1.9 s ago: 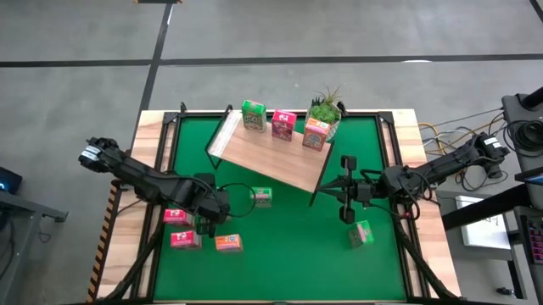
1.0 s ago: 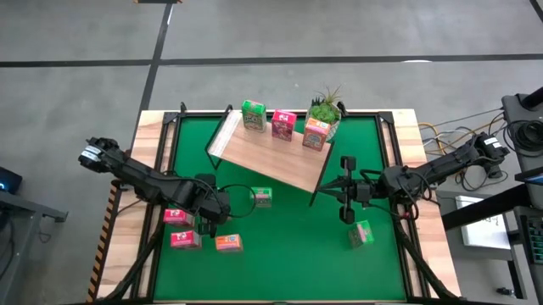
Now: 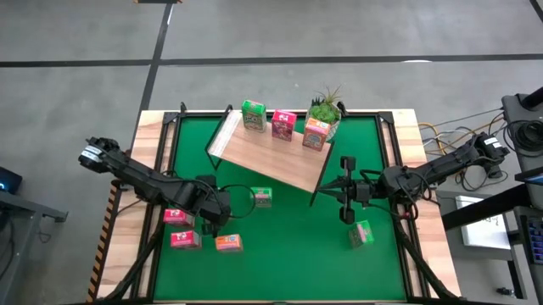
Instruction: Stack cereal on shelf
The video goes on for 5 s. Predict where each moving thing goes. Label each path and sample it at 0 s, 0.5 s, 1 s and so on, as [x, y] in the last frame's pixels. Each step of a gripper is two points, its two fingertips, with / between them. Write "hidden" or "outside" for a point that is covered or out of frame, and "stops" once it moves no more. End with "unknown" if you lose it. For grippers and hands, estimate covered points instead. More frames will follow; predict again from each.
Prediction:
orange cereal box: hidden hidden [226, 206] [259, 182] [273, 148] [286, 159] stops
robot's left gripper: [219, 201]/[220, 214] [219, 202]/[220, 214] [223, 201]/[223, 212] [249, 174]/[248, 186] [263, 143]/[266, 155] [278, 152]/[279, 163] [283, 154]/[284, 166] [283, 152]/[285, 167] [283, 148]/[283, 163] [266, 168]/[267, 184] [250, 191]/[250, 207]

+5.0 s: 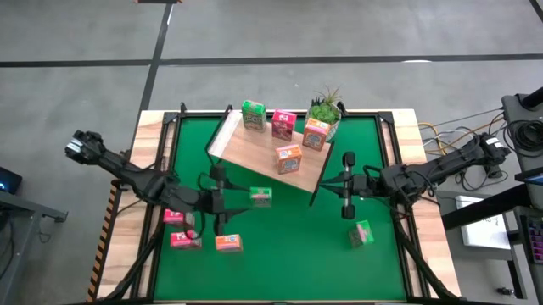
orange cereal box: [288, 159] [288, 159] [288, 159] [288, 159] [288, 159] [288, 159] [288, 159] [294, 158] [302, 155] [307, 154] [309, 153]
robot's left gripper: [250, 191]/[250, 207] [231, 175]/[233, 192] [225, 168]/[228, 185] stops
robot's right gripper: [316, 183]/[316, 183] [301, 157]/[301, 157] [296, 148]/[296, 147] [290, 160]/[291, 142] [286, 160]/[287, 142] [287, 160]/[288, 146] [287, 159]/[289, 149] [289, 156]/[292, 147] [306, 148]/[311, 140] [305, 154]/[310, 146] [304, 156]/[308, 148]

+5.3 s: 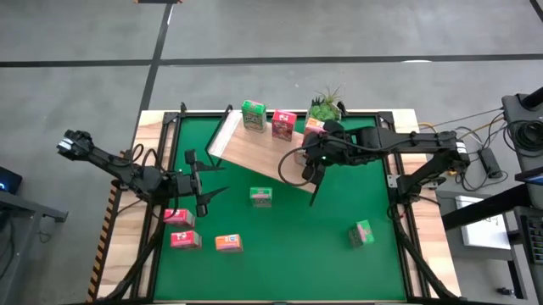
robot's left gripper: [225, 169]/[228, 186] [225, 169]/[228, 186] [225, 169]/[228, 186] [226, 169]/[228, 186] [226, 169]/[228, 186] [226, 169]/[228, 186] [226, 169]/[228, 186] [226, 182]/[226, 199] [224, 195]/[220, 211] [231, 205]/[227, 221] [228, 227]/[226, 243]
robot's right gripper: [304, 155]/[309, 145] [304, 155]/[309, 144] [302, 151]/[307, 141] [302, 155]/[303, 153] [310, 159]/[310, 159] [308, 159]/[308, 159] [302, 183]/[302, 183] [293, 201]/[293, 201] [299, 198]/[299, 198] [304, 201]/[304, 201] [304, 201]/[304, 201]

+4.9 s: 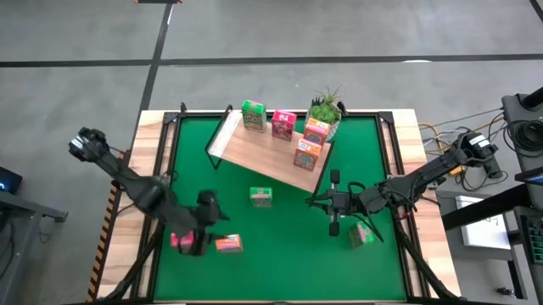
orange cereal box: [229, 243] [229, 243] [229, 243] [229, 243] [229, 243] [229, 244] [241, 227] [259, 200] [271, 178] [277, 172] [278, 172]
robot's left gripper: [230, 223]/[228, 238] [229, 233]/[228, 249] [226, 233]/[226, 252] [226, 235]/[225, 254] [228, 238]/[227, 254] [228, 241]/[228, 251] [238, 237]/[235, 248] [252, 198]/[249, 209] [266, 170]/[263, 181] [273, 163]/[270, 173] [280, 163]/[277, 173]

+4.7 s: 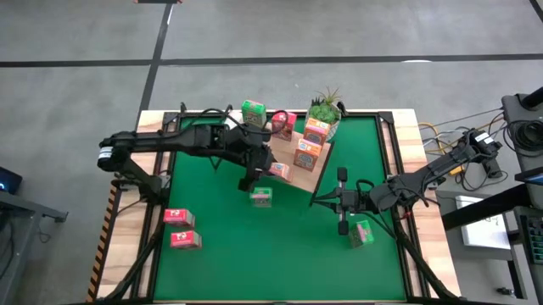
robot's left gripper: [277, 164]/[274, 174] [281, 162]/[278, 172] [282, 158]/[279, 171] [284, 157]/[280, 170] [282, 155]/[278, 169] [283, 154]/[280, 167] [283, 153]/[280, 166] [281, 153]/[277, 166] [258, 155]/[256, 169] [260, 159]/[261, 177] [267, 162]/[268, 180]
robot's right gripper: [312, 201]/[312, 201] [312, 201]/[312, 201] [312, 201]/[312, 201] [312, 201]/[312, 201] [312, 201]/[312, 201] [308, 192]/[308, 192] [287, 170]/[287, 170] [280, 168]/[280, 168] stops

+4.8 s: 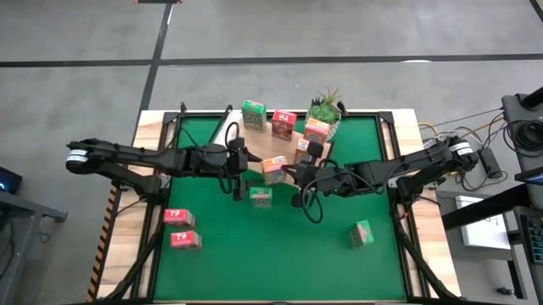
orange cereal box: [274, 170] [274, 169] [273, 169] [272, 169] [272, 170] [272, 170] [272, 170] [273, 170] [282, 170] [293, 171] [298, 172]
robot's right gripper: [282, 167]/[282, 167] [282, 168]/[282, 168] [280, 174]/[282, 166] [277, 174]/[279, 156] [278, 176]/[279, 160] [277, 178]/[278, 161] [277, 175]/[278, 163] [277, 174]/[279, 164] [285, 172]/[287, 162] [298, 170]/[302, 161] [303, 175]/[308, 166]

